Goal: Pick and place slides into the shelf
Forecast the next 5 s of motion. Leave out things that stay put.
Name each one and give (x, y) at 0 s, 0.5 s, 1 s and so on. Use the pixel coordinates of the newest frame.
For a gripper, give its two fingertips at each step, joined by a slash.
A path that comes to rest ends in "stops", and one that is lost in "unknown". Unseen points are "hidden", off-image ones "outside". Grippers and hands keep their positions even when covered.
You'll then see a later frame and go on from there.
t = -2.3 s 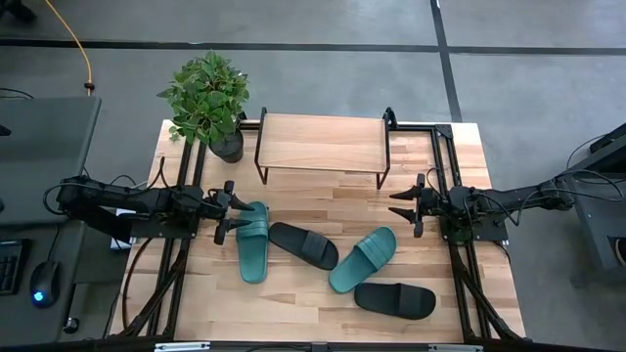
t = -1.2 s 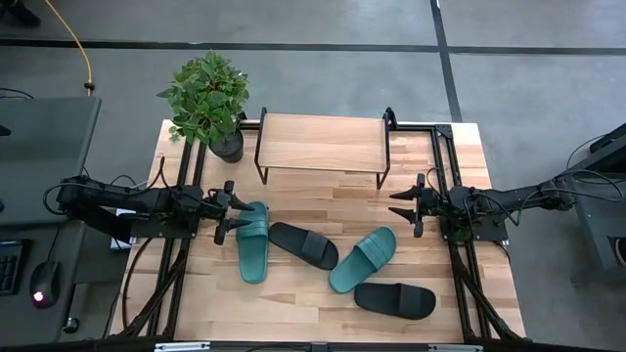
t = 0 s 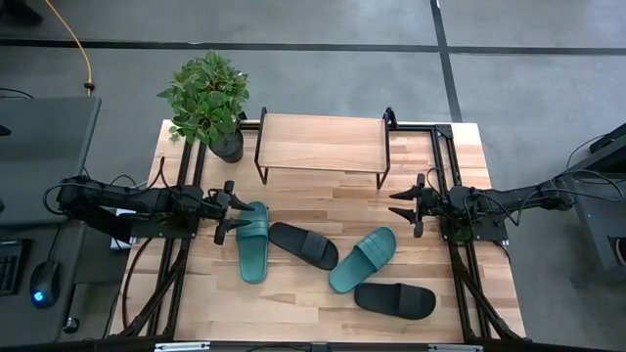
robot's left gripper: (254, 212)/(252, 223) (254, 212)/(252, 223) (254, 211)/(253, 222) (255, 203)/(254, 214) (251, 192)/(249, 203) (256, 188)/(255, 200) (259, 195)/(258, 208) stops
robot's right gripper: (388, 208)/(388, 197) (388, 208)/(388, 197) (388, 208)/(388, 197) (388, 207)/(388, 197) (393, 199)/(393, 188) (390, 196)/(391, 185) (371, 205)/(373, 194) (371, 216)/(373, 204) (370, 224)/(373, 213) (368, 235)/(372, 224) (375, 255)/(379, 244)

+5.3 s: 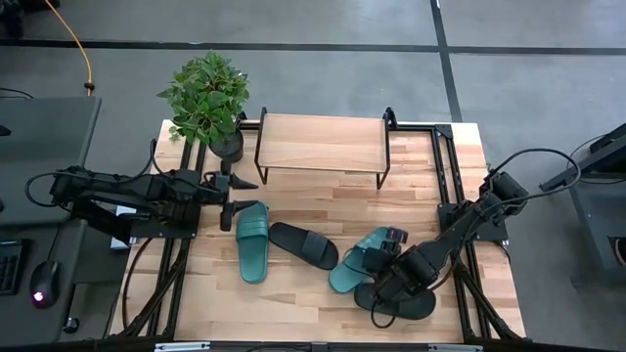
robot's right gripper: (375, 267)/(378, 255) (363, 277)/(364, 264) (349, 282)/(348, 270) (355, 270)/(356, 259) (371, 259)/(374, 249) (363, 264)/(366, 253) (362, 260)/(365, 250) (368, 256)/(372, 247) (370, 253)/(373, 244) (370, 247)/(371, 246) (369, 240)/(369, 240)

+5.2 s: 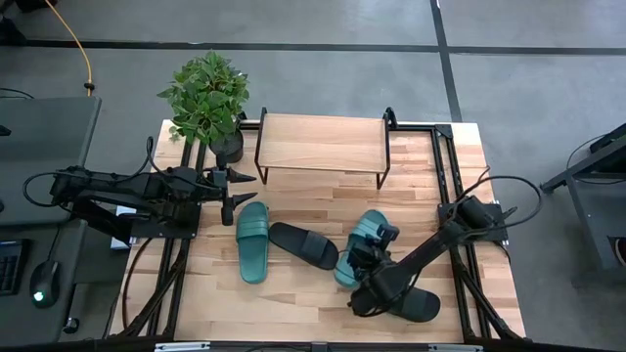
teal slide sandal: (362, 247) (364, 236) (365, 225) (367, 210) (369, 180) (369, 156) (363, 143) (366, 144) (369, 149) stops
robot's right gripper: (367, 235)/(367, 235) (365, 228)/(365, 228) (364, 217)/(364, 217) (373, 191)/(373, 191) (377, 168)/(377, 168) (371, 138)/(371, 138) (366, 127)/(366, 127) (371, 129)/(371, 129) (371, 134)/(371, 134) stops

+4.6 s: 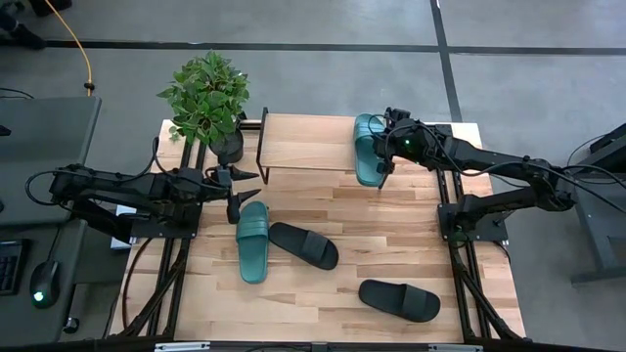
teal slide sandal: (370, 150) (374, 149) (378, 148) (381, 147) stops
wooden shelf with black frame: (325, 145) (329, 144) (333, 143) stops
robot's left gripper: (260, 177)/(262, 189) (260, 177)/(262, 189) (260, 177)/(262, 189) (260, 177)/(262, 189) (260, 177)/(262, 189) (260, 177)/(262, 190) (260, 177)/(262, 190) (261, 180)/(262, 193) (259, 188)/(260, 201) (256, 194)/(258, 208) (265, 208)/(266, 221)
robot's right gripper: (372, 134)/(372, 134) (376, 135)/(376, 135) (381, 136)/(382, 133) (386, 133)/(387, 130) (387, 135)/(388, 132) (387, 138)/(391, 126) (381, 145)/(386, 133) (370, 161)/(376, 148) (361, 181)/(366, 168) stops

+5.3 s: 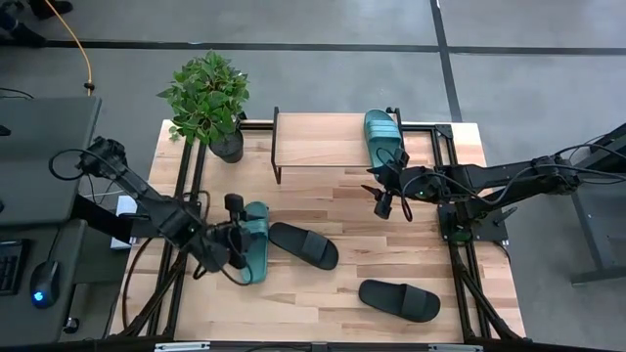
robot's left gripper: (264, 220)/(264, 233) (258, 235)/(258, 248) (257, 242)/(255, 255) (253, 243)/(252, 256) (250, 240)/(249, 252) (246, 236)/(245, 247) (248, 229)/(248, 241) (254, 222)/(254, 234) (255, 219)/(255, 230) (255, 222)/(255, 225) (254, 222)/(254, 223)
robot's right gripper: (360, 185)/(366, 172) (357, 192)/(361, 178) (354, 194)/(358, 180) stops

